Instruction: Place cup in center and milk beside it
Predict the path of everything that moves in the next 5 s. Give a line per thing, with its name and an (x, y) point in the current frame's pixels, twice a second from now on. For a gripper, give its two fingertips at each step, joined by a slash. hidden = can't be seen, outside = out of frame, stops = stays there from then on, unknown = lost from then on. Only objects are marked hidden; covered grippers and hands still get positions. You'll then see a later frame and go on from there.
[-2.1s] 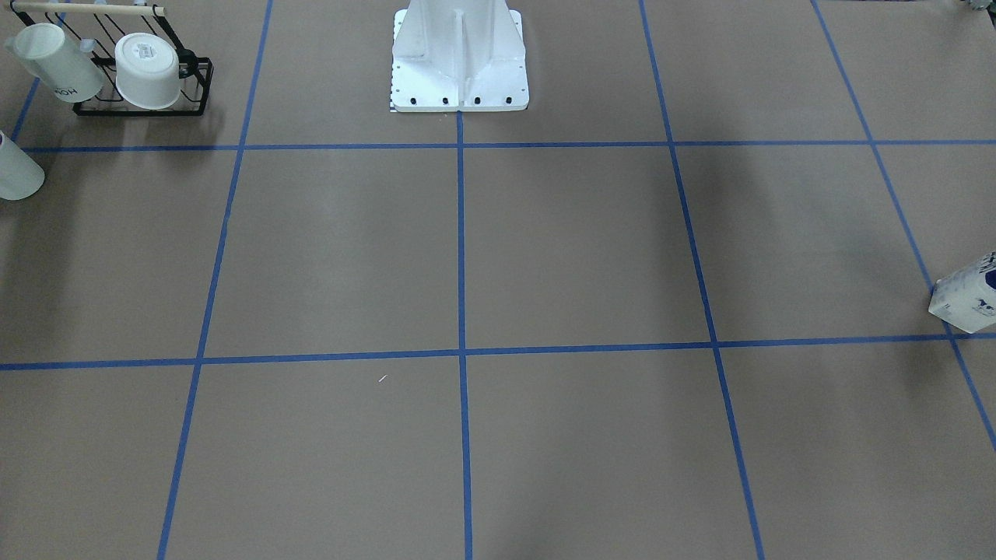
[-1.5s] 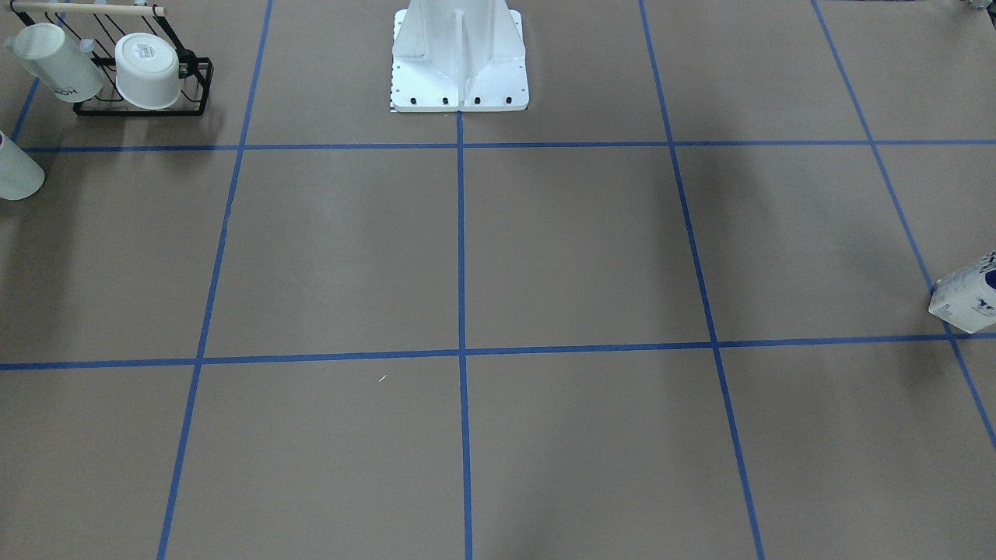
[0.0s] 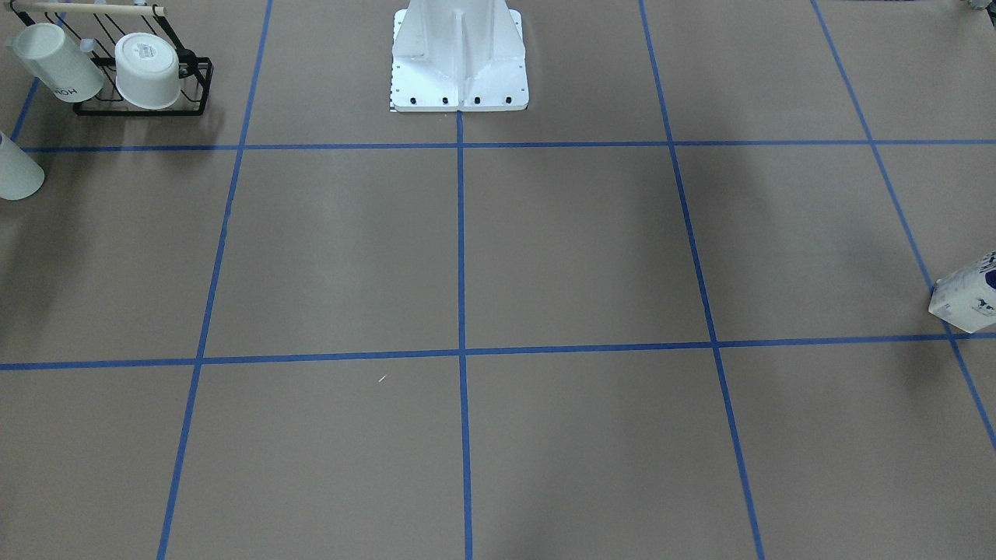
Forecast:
white cup with dark interior: (9, 166) (9, 166) (9, 166) (9, 166) (8, 163) (8, 162) (8, 162) (11, 160) (19, 198) (29, 268) (61, 330)

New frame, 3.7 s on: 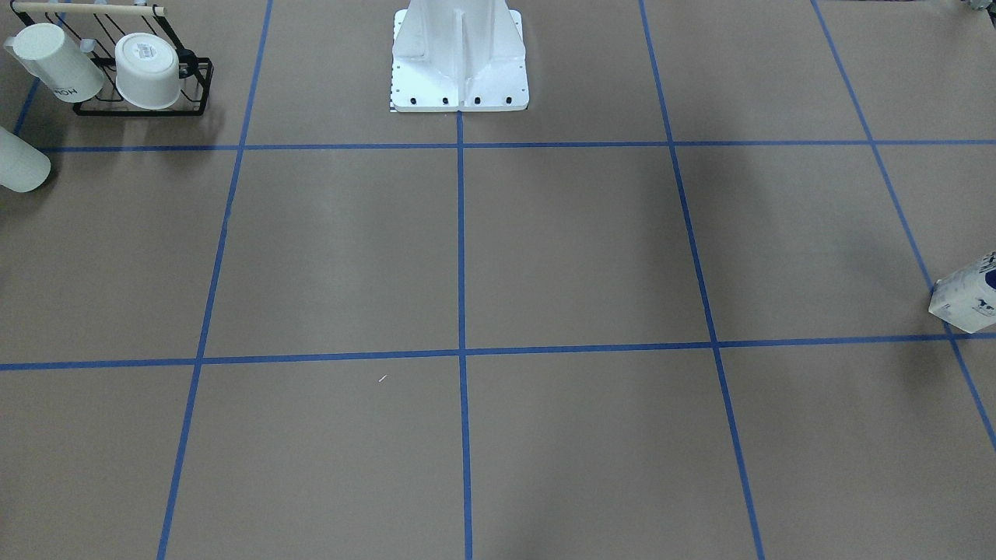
white cup with dark interior: (12, 159) (23, 228) (34, 297) (154, 328) (373, 325) (413, 325) (427, 325) (436, 325) stops
robot's right gripper: outside outside outside (121, 339)/(117, 340) (351, 332)/(347, 332) (412, 306)/(409, 307) (419, 312)/(413, 313) (432, 318)/(372, 326) (264, 327)/(193, 335) (200, 316)/(130, 325) (195, 309)/(125, 318)

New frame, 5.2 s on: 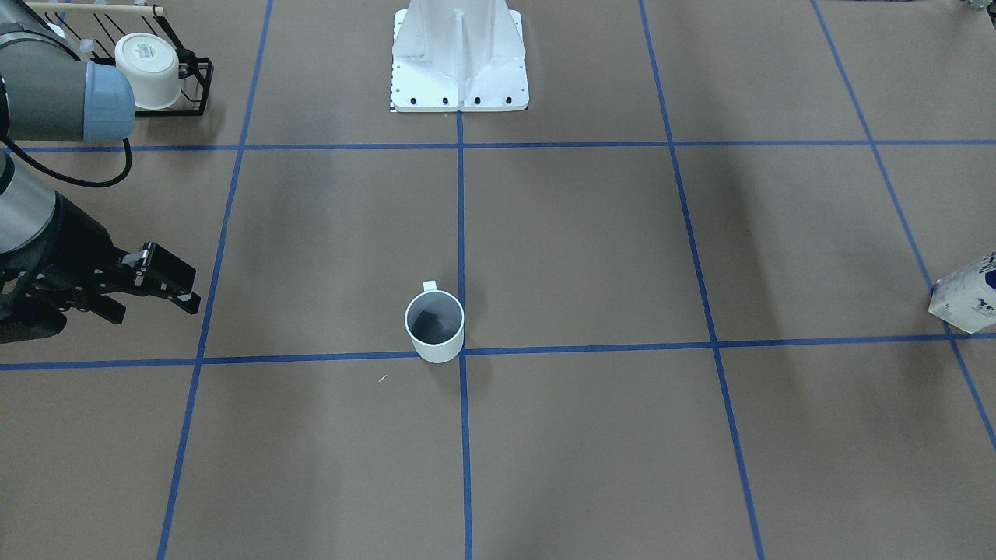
blue and white milk carton: (973, 292) (973, 292) (973, 292) (973, 292) (973, 292) (973, 292) (969, 297) (948, 309) (904, 324) (767, 321) (631, 319)
robot's left gripper: outside outside outside outside outside outside outside outside (947, 319)/(916, 311) (734, 309)/(703, 306) (599, 309)/(568, 310)

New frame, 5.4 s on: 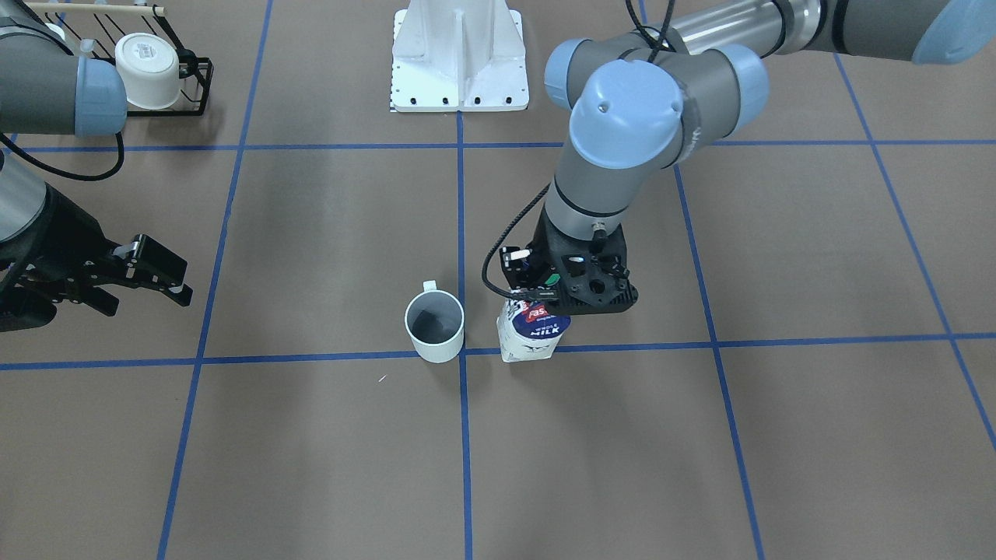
blue and white milk carton: (532, 317) (515, 306) (497, 295) stops
robot's left gripper: (551, 301)/(521, 302) (516, 285)/(486, 286) (515, 282)/(475, 285) (524, 263)/(458, 270) (608, 221)/(542, 223) (802, 221)/(746, 228) (979, 215)/(920, 216) outside/(970, 210) outside/(983, 214) outside outside
robot's right gripper: (187, 301)/(118, 310) (184, 302)/(115, 310) (183, 302)/(114, 310) (172, 307)/(103, 314) (127, 312)/(57, 315) (4, 318)/outside outside outside outside outside outside

